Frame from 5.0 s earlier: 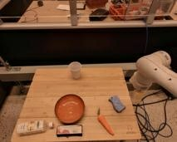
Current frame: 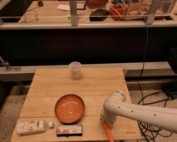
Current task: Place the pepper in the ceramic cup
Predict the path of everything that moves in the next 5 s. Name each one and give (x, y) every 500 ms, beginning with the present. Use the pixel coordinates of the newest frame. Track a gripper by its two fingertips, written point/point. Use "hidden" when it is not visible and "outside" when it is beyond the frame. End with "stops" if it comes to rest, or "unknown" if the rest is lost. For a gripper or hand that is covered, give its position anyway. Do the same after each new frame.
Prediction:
orange toy carrot: (107, 130) (107, 128) (108, 126) (108, 124) (108, 122) (108, 120) (108, 117) (108, 115) (108, 113) (109, 111) (109, 109)
robot's right gripper: (106, 125)/(103, 124) (105, 122)/(104, 121) (105, 109)/(103, 108) (104, 98)/(99, 95) (111, 101)/(95, 96) (115, 100)/(97, 97) (109, 93)/(92, 89) (112, 98)/(95, 97) (114, 104)/(97, 103) (110, 106)/(98, 106) (106, 106)/(104, 106)

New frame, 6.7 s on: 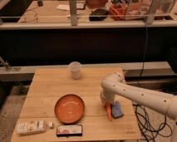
orange toy carrot: (108, 109) (104, 103) (100, 97) (96, 91) (92, 85) (88, 80) (84, 74) (82, 70) (81, 70) stops
blue sponge: (117, 110) (112, 104) (108, 98) (104, 92) (99, 87) (95, 81) (90, 75) (87, 72) (87, 71) (87, 70) (86, 69)
robot's right gripper: (105, 106)/(104, 106) (95, 91)/(93, 91) (88, 74)/(86, 74) (82, 71)/(80, 71) (82, 70)/(80, 70) (82, 70)/(80, 70) (82, 69)/(80, 69) (82, 68)/(80, 68) (81, 67)/(80, 67) (81, 66)/(79, 66) (80, 65)/(78, 65)

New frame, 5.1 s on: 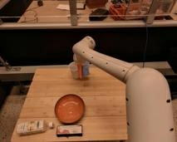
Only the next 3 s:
orange toy carrot: (80, 69) (80, 69) (79, 67) (78, 67) (76, 67) stops
blue sponge: (86, 69) (86, 69) (85, 67) (84, 68) (85, 67) (84, 66) (83, 65)
robot's right gripper: (80, 65)/(78, 65) (80, 65)/(78, 65) (79, 64)/(78, 64) (79, 64)/(77, 63) (77, 63)/(76, 62) (77, 61)/(76, 61) (79, 59)/(77, 59)

